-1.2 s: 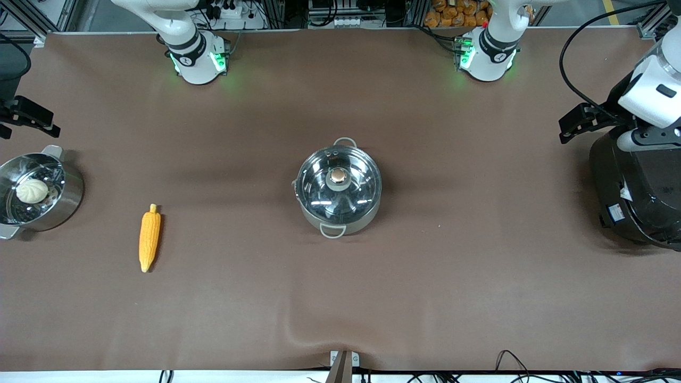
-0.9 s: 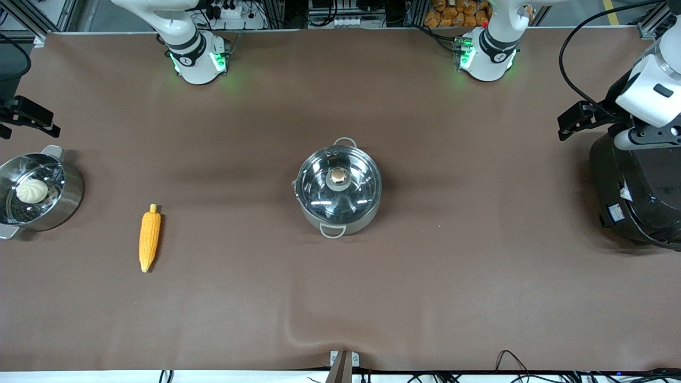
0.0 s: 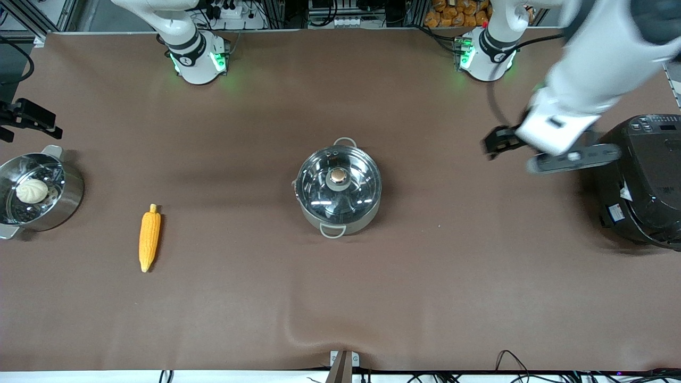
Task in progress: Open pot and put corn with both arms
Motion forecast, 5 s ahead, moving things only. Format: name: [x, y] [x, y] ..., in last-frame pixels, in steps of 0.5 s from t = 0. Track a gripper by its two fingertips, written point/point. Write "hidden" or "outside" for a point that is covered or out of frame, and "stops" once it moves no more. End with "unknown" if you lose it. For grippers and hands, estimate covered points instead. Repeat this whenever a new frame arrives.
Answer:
yellow corn cob: [150, 238] [150, 238] [150, 238] [150, 238] [150, 238] [148, 239] [144, 236] [140, 226] [195, 209] [286, 184] [339, 181]
glass pot lid with knob: [338, 183] [338, 183] [338, 183] [338, 183] [338, 183] [338, 183] [338, 183] [338, 183] [344, 175] [438, 180] [496, 192]
robot's left gripper: [495, 155]/[538, 149] [394, 179]/[430, 166] [347, 183]/[378, 169] [332, 182]/[360, 170] [323, 180]/[348, 170] [324, 180]/[347, 171] [327, 181]/[346, 173] [329, 180]/[344, 174] [333, 163]/[351, 157] [441, 171]/[462, 167] [497, 189]/[517, 186]
robot's right gripper: [15, 138]/[60, 135] [42, 171]/[83, 167] [82, 214]/[117, 211] [116, 227]/[146, 224] [128, 239]/[156, 236] [139, 241]/[154, 239] [137, 242]/[150, 239] [137, 229]/[149, 226] [193, 212]/[204, 210] [286, 170]/[297, 165] [329, 172]/[340, 166]

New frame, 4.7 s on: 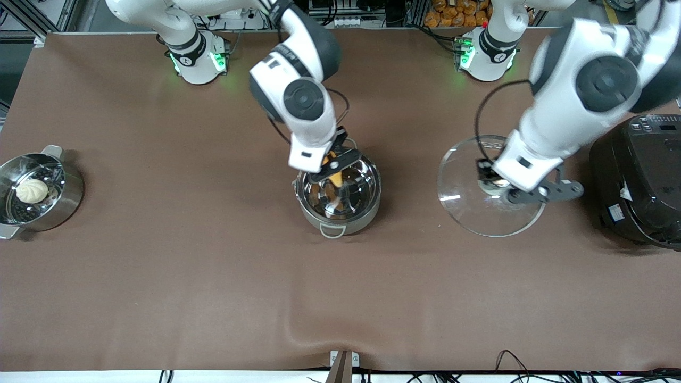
yellow corn cob: [334, 176] [344, 186] stops
glass pot lid with knob: [493, 186] [499, 198] [500, 202] [497, 206] [492, 210] [487, 213] stops
robot's left gripper: [485, 180]/[507, 178] [493, 195]/[511, 192] [500, 198]/[516, 194] [493, 205]/[508, 202] [487, 210]/[501, 206] [483, 212]/[499, 208] [489, 223]/[516, 213] [544, 211]/[580, 198] [587, 179]/[630, 169] [602, 167]/[647, 158] [605, 158]/[650, 150]
robot's right gripper: [318, 157]/[330, 151] [333, 186]/[343, 179] [337, 188]/[345, 180] [343, 188]/[351, 180] [339, 190]/[348, 182] [333, 194]/[353, 175] [328, 193]/[349, 173] [321, 191]/[345, 171] [229, 215]/[262, 202] [123, 222]/[163, 218] [57, 148]/[102, 148]

